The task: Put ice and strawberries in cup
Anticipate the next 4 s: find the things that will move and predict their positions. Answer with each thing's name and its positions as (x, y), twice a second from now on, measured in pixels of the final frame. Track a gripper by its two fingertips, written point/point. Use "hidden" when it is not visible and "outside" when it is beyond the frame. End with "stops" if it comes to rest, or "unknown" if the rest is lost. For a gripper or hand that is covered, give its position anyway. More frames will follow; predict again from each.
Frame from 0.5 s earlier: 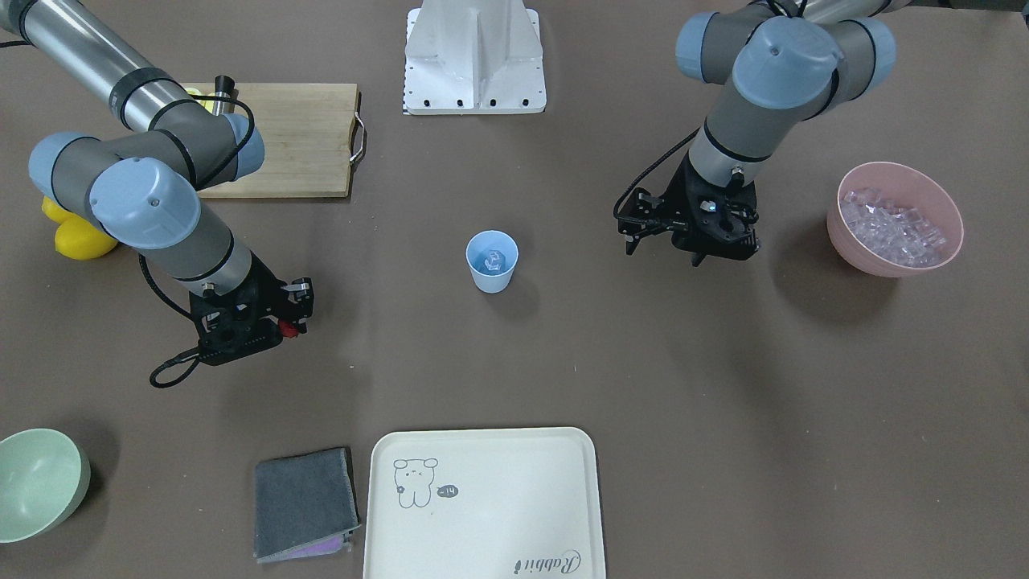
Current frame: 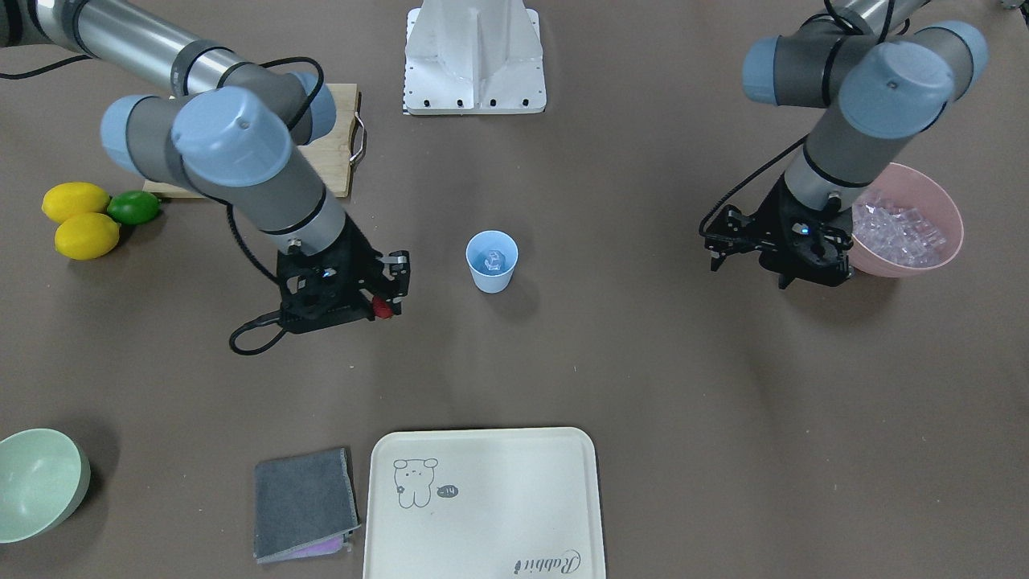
red strawberry: (383, 307) (420, 286) (457, 265) (494, 245) (497, 266) stops
robot's left gripper: (780, 284)/(718, 268) (806, 287)/(744, 269) (807, 288)/(746, 271) (808, 288)/(746, 271) (846, 291)/(781, 277) (1015, 291)/(938, 280) outside outside outside
robot's right gripper: (397, 313)/(375, 319) (485, 253)/(463, 256) (500, 247)/(479, 251) (505, 248)/(478, 253) (504, 236)/(442, 245) (274, 249)/(201, 261) outside outside outside

